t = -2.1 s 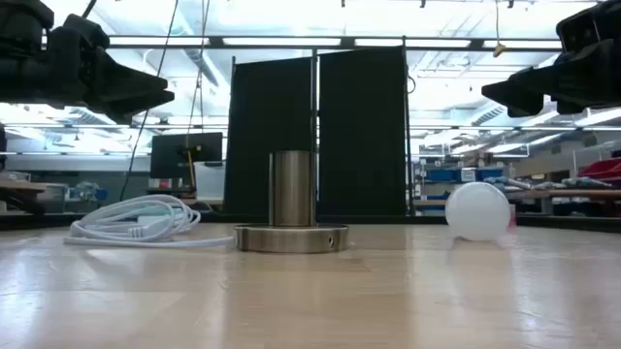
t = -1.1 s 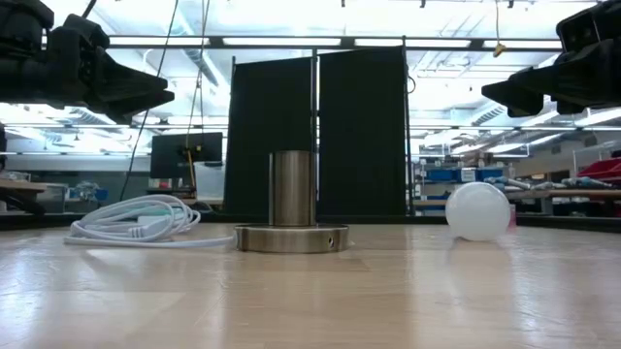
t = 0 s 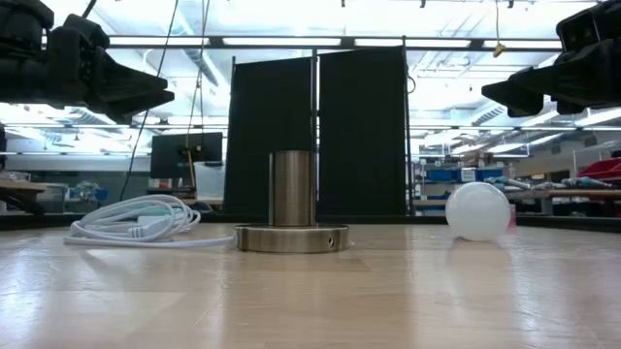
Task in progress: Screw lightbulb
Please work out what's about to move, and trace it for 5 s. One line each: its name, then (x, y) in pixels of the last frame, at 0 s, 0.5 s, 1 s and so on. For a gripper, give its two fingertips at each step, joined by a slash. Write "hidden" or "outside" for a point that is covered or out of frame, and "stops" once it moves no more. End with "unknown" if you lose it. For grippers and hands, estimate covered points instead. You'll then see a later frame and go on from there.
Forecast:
robot's left gripper: (177, 106)/(170, 94) (177, 106)/(170, 94) (177, 106)/(170, 94) (177, 106)/(170, 94) (177, 106)/(170, 94) (177, 88)/(174, 77) (173, 70)/(169, 49) (175, 69)/(169, 47) (209, 73)/(205, 54) (233, 26)/(219, 0) (238, 50)/(230, 27)
robot's right gripper: (514, 81)/(481, 92) (514, 81)/(481, 92) (514, 81)/(481, 92) (514, 81)/(481, 92) (514, 80)/(481, 90) (507, 53)/(478, 68) (493, 18)/(477, 48) (482, 38)/(473, 67) (468, 38)/(455, 71) (428, 26)/(430, 56) (438, 87)/(461, 104)

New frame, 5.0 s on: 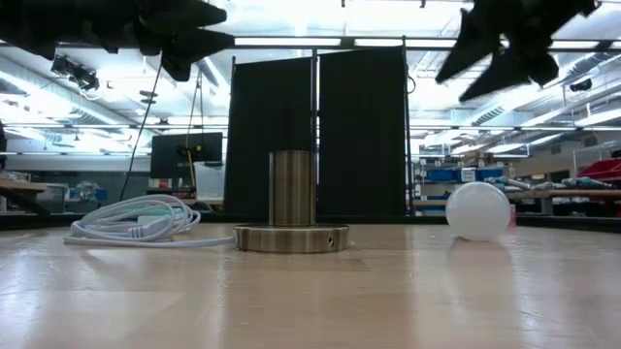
white light bulb: (477, 211) (477, 211) (477, 211) (461, 211) (472, 212) (479, 212) (474, 212) (470, 212) (449, 212) stops
robot's left gripper: (238, 50)/(230, 27) (239, 52)/(229, 29) (240, 57)/(232, 36) (239, 62)/(232, 42) (239, 62)/(232, 42) (239, 62)/(231, 41) (239, 62)/(231, 41) (239, 62)/(231, 41) (239, 62)/(231, 41) (239, 62)/(231, 41) (237, 72)/(230, 51)
robot's right gripper: (438, 87)/(461, 104) (459, 130)/(490, 150) (465, 153)/(500, 173) (465, 205)/(501, 212) (488, 203)/(523, 204) (472, 195)/(510, 199) (465, 197)/(500, 196) (477, 195)/(513, 193) (440, 189)/(480, 200) (419, 202)/(461, 199) (468, 191)/(514, 184)

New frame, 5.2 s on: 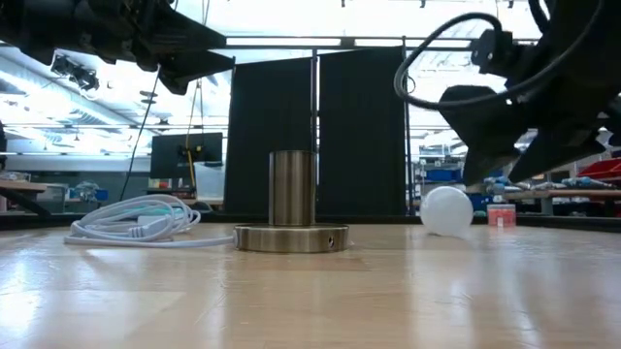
white light bulb: (446, 211) (467, 211) (470, 211) (454, 211) (456, 210) (458, 209) (459, 191) (441, 132) (382, 65) (343, 47) (357, 56)
brushed metal lamp base: (292, 208) (292, 208) (292, 208) (292, 208) (292, 208) (292, 208) (292, 208) (292, 208) (292, 208) (294, 208) (336, 208)
coiled white power cord: (138, 222) (138, 222) (138, 222) (138, 222) (138, 222) (138, 222) (138, 222) (138, 222) (138, 222) (139, 222) (156, 222)
robot's left gripper: (237, 72)/(229, 51) (238, 70)/(230, 47) (237, 71)/(230, 49) (237, 73)/(229, 51) (237, 72)/(229, 51) (237, 72)/(229, 52) (237, 73)/(229, 53) (208, 116)/(185, 92) (215, 161)/(189, 140) (262, 192)/(247, 179) (316, 204)/(318, 198)
robot's right gripper: (467, 182)/(513, 179) (451, 178)/(502, 177) (425, 166)/(478, 165) (414, 200)/(464, 199) (427, 226)/(473, 224) (426, 223)/(463, 218) (428, 211)/(457, 206) (414, 150)/(430, 156) (359, 60)/(366, 84) (321, 44)/(325, 78) (346, 50)/(344, 88)

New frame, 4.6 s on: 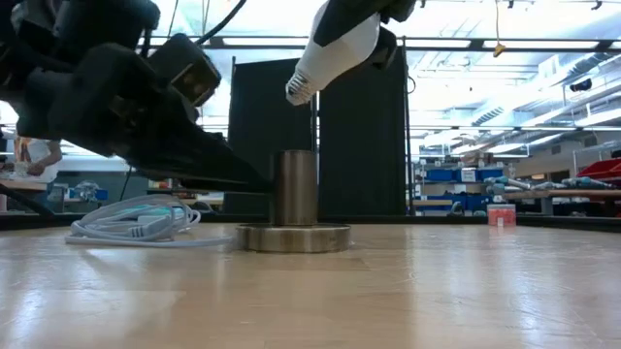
white light bulb: (337, 47) (360, 57) (373, 60) (382, 71) (387, 89) (395, 97) (399, 95) (410, 97) (406, 92) stops
brushed metal lamp base: (294, 208) (337, 208) (342, 208) (354, 201) (369, 203) (378, 205) (383, 202) (402, 192) (403, 186) (405, 179) (407, 177)
coiled white power cord: (139, 222) (157, 222) (160, 222) (165, 221) (171, 221) (176, 220) (179, 220) (186, 220) stops
robot's left gripper: (275, 197)/(263, 186) (325, 204)/(330, 198) (347, 199)/(359, 195) (352, 193)/(362, 192) (370, 199)/(381, 198) (378, 195)/(390, 195) (388, 187)/(400, 185) (401, 183)/(415, 181) (404, 177)/(417, 173) (406, 170)/(419, 164) (407, 167)/(420, 160)
robot's right gripper: (320, 43)/(323, 79) (353, 55)/(350, 92) (371, 56)/(364, 92) (370, 55)/(365, 94) (377, 88)/(381, 119) (383, 91)/(391, 124) (383, 89)/(394, 123) (400, 96)/(411, 127) (393, 89)/(398, 123) (397, 91)/(404, 124) (387, 94)/(391, 124)

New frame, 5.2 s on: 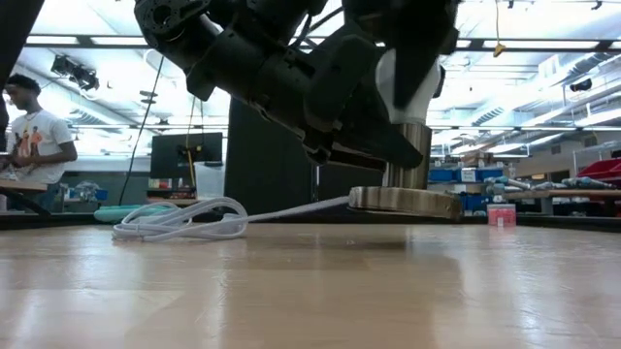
robot's right gripper: (401, 108)/(402, 131) (397, 109)/(398, 131) (388, 111)/(403, 130) (381, 110)/(400, 127) (383, 105)/(392, 124) (384, 107)/(391, 126) (383, 107)/(391, 126) (383, 107)/(390, 125) (396, 106)/(399, 123) (395, 102)/(398, 121) (386, 100)/(389, 117)

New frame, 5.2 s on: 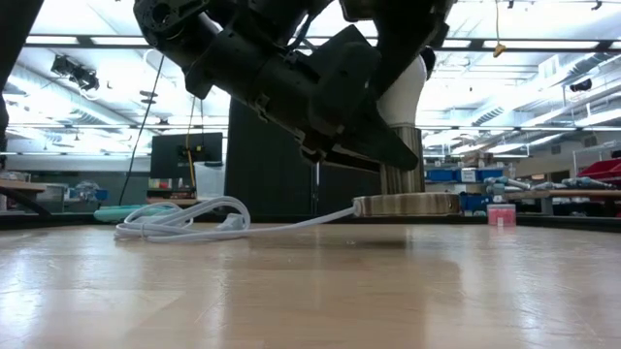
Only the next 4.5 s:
robot's right gripper: (371, 97)/(375, 115) (369, 91)/(373, 112) (366, 78)/(369, 97) (361, 58)/(364, 81) (403, 15)/(407, 37) (456, 93)/(460, 103) (432, 115)/(446, 129) (411, 92)/(422, 119) (401, 98)/(410, 128) (415, 103)/(424, 132)

